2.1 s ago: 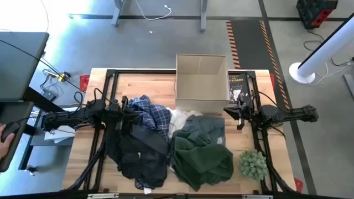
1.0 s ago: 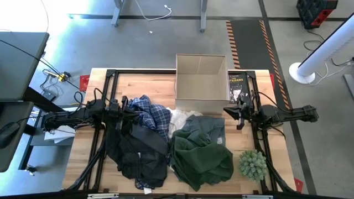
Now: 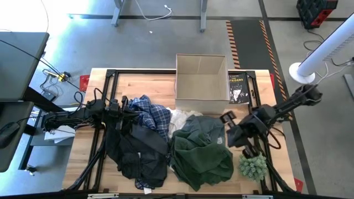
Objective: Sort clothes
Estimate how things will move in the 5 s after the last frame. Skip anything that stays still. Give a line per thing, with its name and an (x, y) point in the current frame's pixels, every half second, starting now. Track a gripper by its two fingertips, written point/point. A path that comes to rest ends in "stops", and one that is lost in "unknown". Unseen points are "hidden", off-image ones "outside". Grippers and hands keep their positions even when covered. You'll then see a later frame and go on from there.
dark green garment: (201, 159) (201, 159) (201, 159) (203, 160) (205, 151) (184, 97) (204, 53) (200, 83) (203, 81) stops
robot's right gripper: (231, 146)/(231, 146) (189, 126)/(189, 126) (188, 152)/(188, 151) (191, 148)/(191, 140) (188, 134)/(188, 133) (195, 64)/(195, 63) (203, 24)/(203, 24) (190, 69)/(190, 69) (191, 83)/(192, 82) (211, 62)/(217, 59) (222, 75)/(228, 73)

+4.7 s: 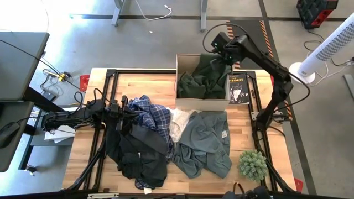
dark green garment: (205, 81) (205, 81) (205, 81) (205, 81) (205, 81) (205, 81) (205, 81) (203, 81) (200, 82) stops
robot's right gripper: (221, 65)/(227, 62) (224, 76)/(228, 73) (222, 69)/(222, 68) (229, 72)/(233, 69) (232, 77)/(235, 73) (216, 68)/(220, 65) (227, 71)/(232, 69) (227, 68)/(227, 68) (199, 66)/(199, 66) (202, 71)/(202, 71) (209, 82)/(211, 80)

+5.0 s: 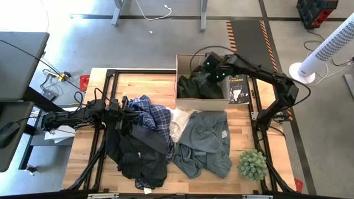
blue plaid garment: (153, 137) (153, 137) (153, 137) (153, 137) (153, 137) (153, 137) (155, 121) (173, 71) (187, 58) (195, 74) (197, 81)
black garment: (137, 150) (137, 150) (137, 150) (137, 150) (137, 150) (137, 150) (137, 147) (139, 144) stops
robot's left gripper: (139, 114)/(139, 114) (139, 114)/(139, 114) (139, 114)/(139, 114) (139, 114)/(139, 114) (135, 110)/(135, 110) (135, 111)/(135, 111) (132, 117)/(132, 117) (132, 120)/(132, 120) stops
robot's right gripper: (209, 82)/(211, 80) (196, 80)/(200, 78) (201, 96)/(204, 93) (179, 86)/(181, 81) (150, 113)/(151, 107) (156, 122)/(158, 114) (148, 102)/(148, 102) (187, 22)/(188, 22) outside (197, 51)/(197, 51) (188, 85)/(188, 84)

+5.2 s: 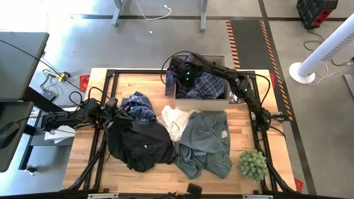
blue plaid garment: (196, 82) (198, 81) (198, 81) (195, 82) (197, 82) (197, 82) (199, 74) (202, 77) (202, 83) (203, 83) (204, 86)
robot's left gripper: (133, 120)/(133, 120) (134, 119)/(133, 119) (135, 116)/(135, 116) (136, 113)/(136, 113) (139, 108)/(139, 108) (141, 110)/(141, 110) stops
robot's right gripper: (187, 88)/(187, 87) (192, 75)/(195, 71) (201, 73)/(205, 69) (198, 94)/(201, 91) (193, 76)/(196, 72) (179, 72)/(181, 69) (193, 41)/(193, 41) (199, 56)/(199, 56) (194, 90)/(194, 90) (195, 76)/(197, 74) (194, 81)/(198, 78)

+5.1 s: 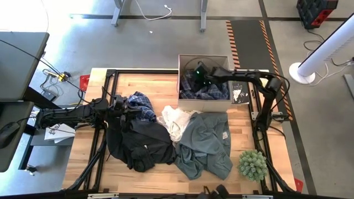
blue plaid garment: (139, 109) (139, 109) (139, 109) (139, 109) (139, 109) (139, 109) (139, 109) (143, 104) (149, 99) (154, 97) (158, 89)
black garment: (139, 143) (139, 143) (139, 143) (139, 143) (139, 143) (139, 143) (139, 143) (142, 135) (145, 128) (147, 126) (147, 126)
robot's left gripper: (141, 111)/(141, 111) (141, 110)/(141, 110) (141, 110)/(141, 110) (141, 110)/(141, 110) (141, 110)/(141, 110) (141, 110)/(141, 111) (143, 108)/(144, 113) (145, 112)/(145, 114) (150, 87)/(150, 87) (147, 90)/(147, 90) (157, 102)/(157, 102)
robot's right gripper: (197, 87)/(201, 84) (196, 76)/(200, 73) (203, 94)/(207, 91) (202, 90)/(206, 86) (198, 83)/(203, 79) (194, 91)/(198, 87) (185, 76)/(190, 71) (179, 100)/(182, 93) (172, 102)/(175, 96) (160, 104)/(163, 91) (146, 100)/(148, 95)

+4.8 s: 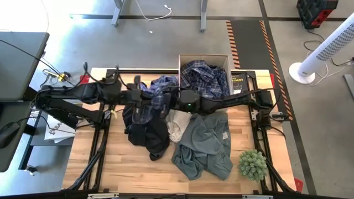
blue plaid garment: (155, 98) (164, 75) (173, 51) (191, 61) (206, 71) (206, 81) stops
robot's left gripper: (157, 100)/(157, 100) (140, 94)/(140, 101) (133, 90)/(134, 98) (142, 98)/(143, 105) (142, 101)/(143, 108) (142, 101)/(143, 108) (142, 101)/(143, 108) (142, 101)/(143, 109) (145, 104)/(146, 111) stops
robot's right gripper: (148, 105)/(151, 91) (154, 85)/(154, 84) (184, 17)/(184, 17) outside (202, 59)/(202, 59) (198, 86)/(198, 86) (193, 81)/(196, 79) (201, 81)/(204, 77) (200, 87)/(203, 85) (202, 89)/(204, 87) (192, 63)/(195, 60)

